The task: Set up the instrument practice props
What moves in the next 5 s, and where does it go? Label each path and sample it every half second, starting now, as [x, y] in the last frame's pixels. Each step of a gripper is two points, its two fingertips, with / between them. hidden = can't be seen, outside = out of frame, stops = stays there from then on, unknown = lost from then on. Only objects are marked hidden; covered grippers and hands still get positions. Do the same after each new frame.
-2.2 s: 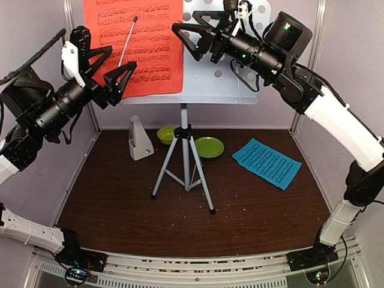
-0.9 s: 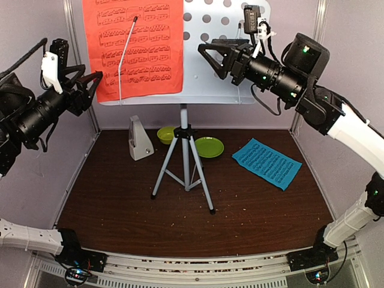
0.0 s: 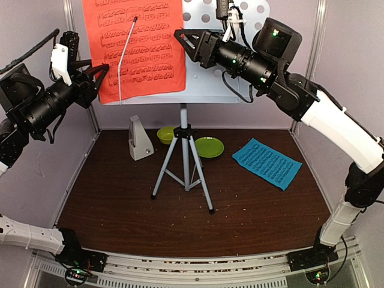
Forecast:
robot's left gripper: [98, 62]/[109, 67] [98, 60]/[109, 65] [98, 59]/[110, 64] [89, 57]/[111, 66] [66, 74]/[89, 87] [103, 142]/[124, 158] [127, 153]/[146, 168] [126, 149]/[145, 163] [128, 150]/[146, 164] [127, 150]/[145, 163] [122, 147]/[141, 161]
robot's right gripper: [178, 32]/[188, 32] [181, 35]/[182, 35] [182, 48]/[182, 48] [183, 39]/[194, 38] [206, 39]/[223, 35] [239, 136]/[252, 125] [255, 154]/[268, 157] [232, 144]/[246, 142] [231, 154]/[243, 151] [230, 155]/[240, 151] [231, 156]/[238, 154]

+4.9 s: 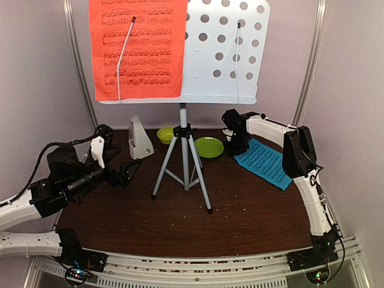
blue music sheet: [267, 163] [268, 164] [271, 167] [275, 183] [275, 187] [275, 187] [276, 187] [277, 187] [277, 187] [275, 186] [259, 187]
robot's left gripper: [122, 147]/[141, 161] [115, 145]/[134, 159] [112, 144]/[131, 157] [114, 145]/[132, 159] [120, 148]/[139, 163] [122, 148]/[140, 163] [123, 149]/[141, 164] [126, 148]/[141, 165] [129, 150]/[143, 170] [138, 157]/[151, 179] [161, 176]/[169, 206]
robot's right gripper: [231, 156]/[238, 154] [234, 160]/[244, 158] [235, 168]/[244, 168] [243, 193]/[251, 192] [254, 173]/[266, 173] [242, 190]/[251, 185] [244, 193]/[245, 191] [243, 183]/[243, 183] [240, 191]/[247, 187] [245, 192]/[245, 192] [237, 185]/[237, 185]

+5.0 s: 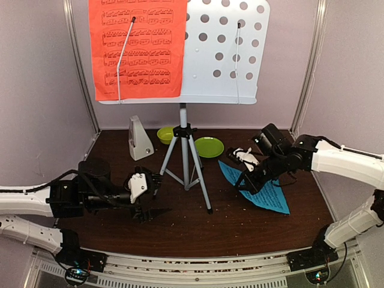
blue music sheet: [257, 187] [249, 217] [237, 223] [231, 214] [226, 206] [224, 207] [225, 209] [226, 208] [225, 208] [226, 206] [227, 199]
robot's left gripper: [164, 178]/[171, 208] [204, 181]/[204, 216] [230, 209]/[227, 222] [227, 208]/[227, 208] [223, 199]/[223, 199] [222, 201]/[222, 201] [221, 200]/[221, 200] [221, 200]/[221, 200] [221, 199]/[221, 199] [223, 196]/[223, 196] [223, 196]/[223, 196]
robot's right gripper: [236, 187]/[236, 187] [240, 218]/[240, 218] [246, 217]/[246, 217] [249, 208]/[251, 188] [240, 192]/[245, 182] [254, 171]/[257, 167] [239, 196]/[247, 177] [240, 179]/[243, 175] [247, 183]/[256, 166] [233, 190]/[240, 178] [246, 176]/[246, 175]

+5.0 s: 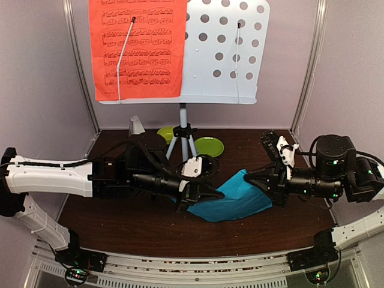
blue music sheet: [227, 199] [228, 195] [227, 198] [224, 197] [226, 197] [226, 178] [223, 173] [238, 200] [241, 210] [242, 217] [243, 217]
robot's left gripper: [223, 196]/[223, 196] [221, 192]/[221, 192] [216, 188]/[216, 188] [214, 183]/[214, 183] [216, 181]/[216, 181] [213, 139]/[213, 139] [227, 164]/[227, 164] [241, 198]/[241, 198] [239, 209]/[239, 209] [238, 221]/[238, 221] [238, 224]/[235, 230]
robot's right gripper: [246, 176]/[246, 175] [244, 186]/[244, 186] [257, 171]/[268, 166] [267, 175]/[266, 199] [262, 182]/[256, 210] [272, 174]/[265, 202] [273, 170]/[266, 198] [268, 173]/[263, 199] [262, 188]/[260, 206] [257, 200]/[256, 213] [256, 206]/[256, 206]

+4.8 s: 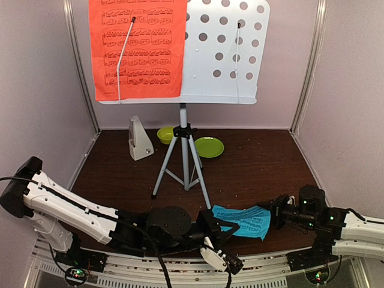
blue music sheet: [241, 221] [248, 207] [258, 187] [255, 180] [254, 167] [255, 163] [256, 162] [256, 160] [244, 154] [208, 82] [181, 59]
robot's left gripper: [237, 227]/[237, 227] [228, 220]/[219, 241] [199, 179]/[205, 216] [191, 174]/[205, 205] [200, 173]/[213, 202] [209, 162]/[220, 188] [219, 159]/[226, 176] [227, 157]/[231, 167] [227, 149]/[227, 149] [189, 67]/[189, 67] [161, 46]/[161, 46]
robot's right gripper: [256, 205]/[256, 210] [261, 188]/[261, 188] [264, 163]/[264, 163] [275, 162]/[275, 162] [287, 143]/[287, 143] [290, 139]/[290, 139] [290, 136]/[290, 136] [291, 136]/[291, 136] [280, 126]/[279, 125] [269, 69]/[272, 71] [248, 55]/[256, 59]

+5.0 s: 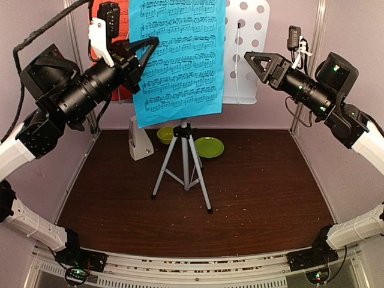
blue music sheet: [178, 58] [174, 43] [179, 37] [181, 35] [193, 31] [207, 34] [213, 36] [220, 37] [226, 42] stops
robot's left gripper: [157, 40]/[157, 40] [155, 23]/[155, 23] [160, 19]/[160, 19] [160, 17]/[160, 17] [173, 12]/[173, 12] [188, 15]/[188, 15] [201, 23]/[201, 23] [204, 21]/[204, 21] [211, 25]/[211, 25] [208, 24]/[213, 27] [189, 18]/[210, 34]
robot's right gripper: [247, 54]/[255, 58] [237, 45]/[244, 49] [234, 46]/[237, 48] [236, 47]/[236, 47] [235, 47]/[236, 47] [234, 48]/[235, 48] [234, 48]/[235, 48] [234, 48]/[235, 48] [234, 48]/[235, 48] [234, 47]/[240, 47] [235, 50]/[243, 49]

